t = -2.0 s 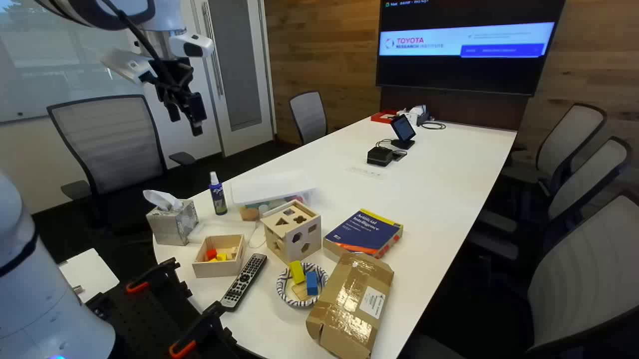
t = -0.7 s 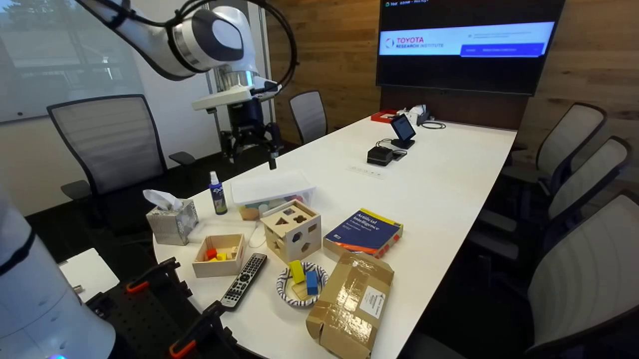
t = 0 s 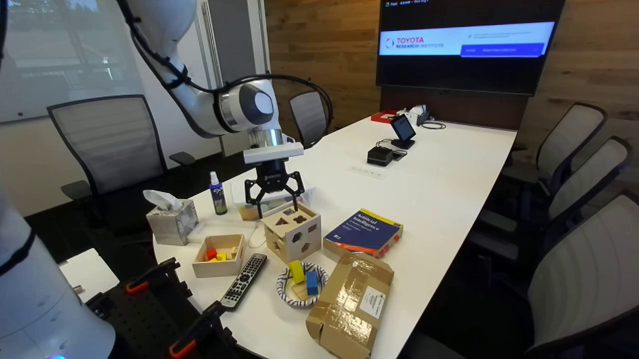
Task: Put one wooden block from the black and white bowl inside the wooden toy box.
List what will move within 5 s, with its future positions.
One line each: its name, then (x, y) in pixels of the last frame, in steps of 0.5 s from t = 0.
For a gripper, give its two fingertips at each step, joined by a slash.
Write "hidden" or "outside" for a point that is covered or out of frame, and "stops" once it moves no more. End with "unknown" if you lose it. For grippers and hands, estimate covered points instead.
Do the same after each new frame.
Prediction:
yellow wooden block: (297, 271) (297, 271) (297, 271) (297, 271) (297, 271) (299, 270) (297, 245) (294, 214) (279, 189) (284, 189) (284, 194)
gripper: (294, 210)/(262, 216) (310, 231)/(282, 240) (310, 246)/(284, 255) (308, 255)/(283, 263) (306, 260)/(284, 267) (300, 264)/(291, 267) (307, 250)/(297, 253) (299, 211)/(289, 213) (281, 183)/(272, 186) (286, 183)/(278, 186) (285, 188)/(277, 190)

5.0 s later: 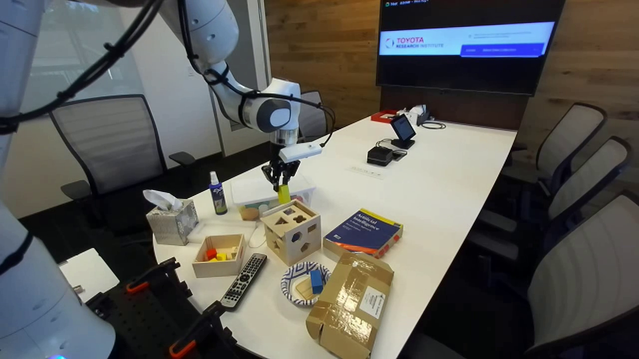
yellow wooden block: (284, 194) (280, 200) (283, 202) (285, 201) (290, 203) (289, 203) (288, 205) (289, 216) stops
gripper: (285, 188)/(277, 190) (281, 194)/(274, 196) (284, 196)/(277, 198) (287, 194)/(280, 197) (291, 197)/(283, 199) (290, 197)/(283, 200) (289, 199)/(282, 202) (293, 197)/(280, 202) (299, 185)/(277, 189) (293, 172)/(267, 173) (283, 170)/(257, 165)

